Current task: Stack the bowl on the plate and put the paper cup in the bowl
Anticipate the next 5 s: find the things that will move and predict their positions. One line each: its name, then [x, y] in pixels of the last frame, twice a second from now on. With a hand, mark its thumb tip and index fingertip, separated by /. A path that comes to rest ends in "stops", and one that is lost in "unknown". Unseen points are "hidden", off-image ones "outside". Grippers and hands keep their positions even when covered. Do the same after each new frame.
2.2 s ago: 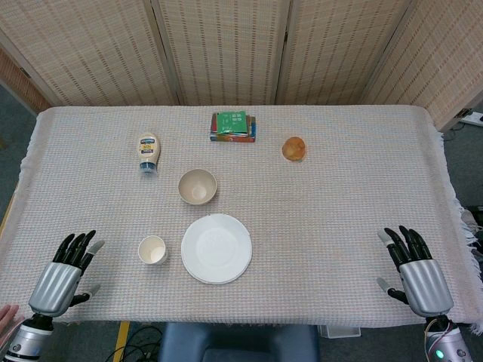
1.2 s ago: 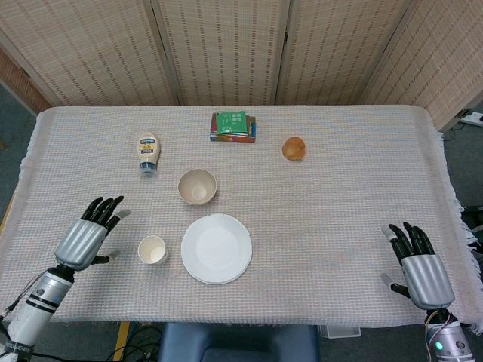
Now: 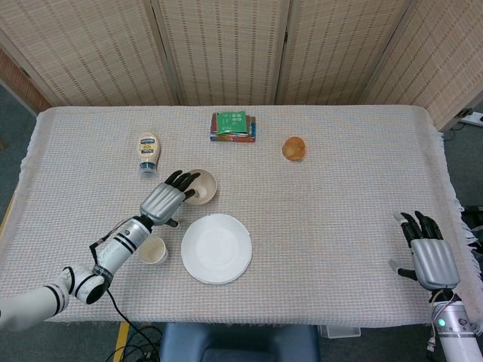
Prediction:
beige bowl: [198, 187] [198, 187] [206, 187] [214, 190] [216, 201] [219, 219] [214, 234] [211, 240] [210, 243] [216, 247] [216, 246]
left robot hand: [178, 225]/[197, 193] [187, 220]/[204, 193] [192, 214]/[205, 191] [197, 211]/[207, 192] [204, 221]/[213, 206] [205, 241]/[214, 226] [202, 257]/[210, 241] [200, 261]/[207, 246] [200, 267]/[208, 250] [205, 270]/[213, 252] [199, 269]/[210, 246]
right robot hand: [389, 261]/[394, 214] [394, 257]/[400, 210] [395, 255]/[400, 208] [393, 254]/[398, 207] [385, 258]/[388, 211] [378, 260]/[378, 212] [379, 261]/[378, 213] [383, 261]/[383, 212] [384, 261]/[384, 212] [386, 261]/[387, 211] [386, 261]/[387, 211]

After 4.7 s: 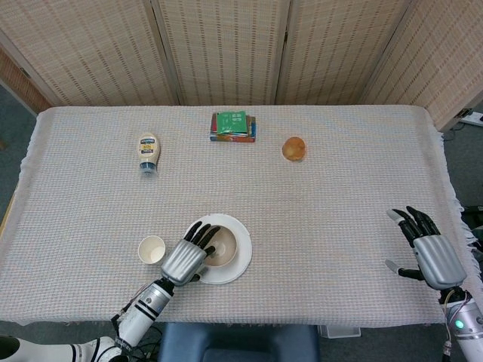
white paper cup: [152, 250] [152, 250] [152, 250] hidden hidden [152, 250] [152, 250] [152, 250] [154, 250] [164, 248] hidden
left robot hand: [207, 268]/[214, 250] [193, 270]/[206, 243] [170, 260]/[185, 226] [168, 261]/[187, 227] [168, 263]/[187, 230] [157, 268]/[174, 229] [153, 269]/[168, 231] [151, 267]/[165, 233] [153, 266]/[167, 233] [163, 265]/[182, 233] [181, 253]/[200, 221]

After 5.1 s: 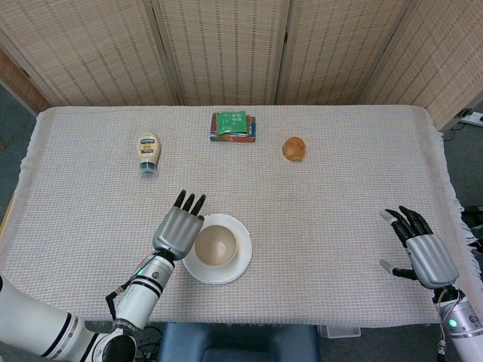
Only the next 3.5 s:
left robot hand: [185, 250]/[203, 219] [202, 256]/[222, 226] [211, 259]/[232, 230] [213, 259]/[233, 231] [215, 262]/[235, 230] [216, 264]/[240, 230] [192, 244]/[214, 198] [117, 250]/[120, 204]

